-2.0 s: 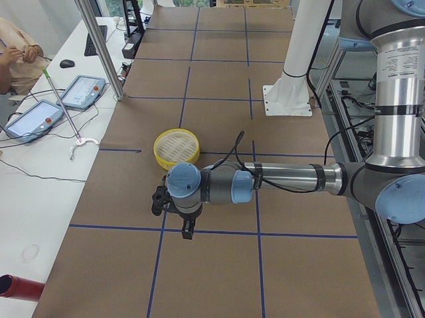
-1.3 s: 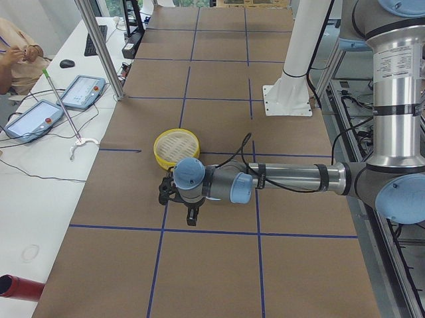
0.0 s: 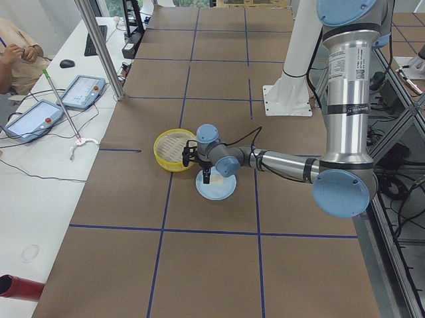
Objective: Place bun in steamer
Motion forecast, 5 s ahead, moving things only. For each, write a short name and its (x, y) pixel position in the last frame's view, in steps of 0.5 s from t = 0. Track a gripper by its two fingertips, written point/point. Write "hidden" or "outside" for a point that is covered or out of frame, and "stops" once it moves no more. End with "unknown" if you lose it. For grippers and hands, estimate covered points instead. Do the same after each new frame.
white bun: (216, 180) (216, 180) (216, 180) (216, 180) (215, 173) (210, 163) (191, 148) (174, 136) (175, 141) (175, 145) (175, 148)
black robot gripper: (207, 184)/(207, 180) (209, 184)/(210, 179) (212, 185)/(212, 179) (214, 186)/(215, 178) (214, 178)/(214, 171) (209, 167)/(210, 160) (191, 152)/(192, 146) (172, 139)/(173, 133) (173, 144)/(174, 138) (173, 148)/(174, 142) (173, 151)/(174, 145)

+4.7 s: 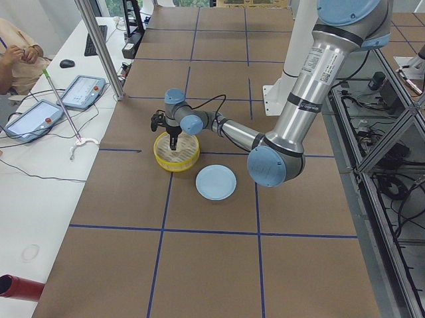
black robot gripper: (173, 150)/(174, 144) (173, 151)/(174, 145) (173, 152)/(175, 145) (169, 162)/(171, 155) (165, 175)/(166, 168) (160, 188)/(161, 182) (167, 217)/(169, 211) (176, 231)/(177, 225) (182, 229)/(183, 223) (187, 227)/(189, 222) (190, 226)/(192, 221)

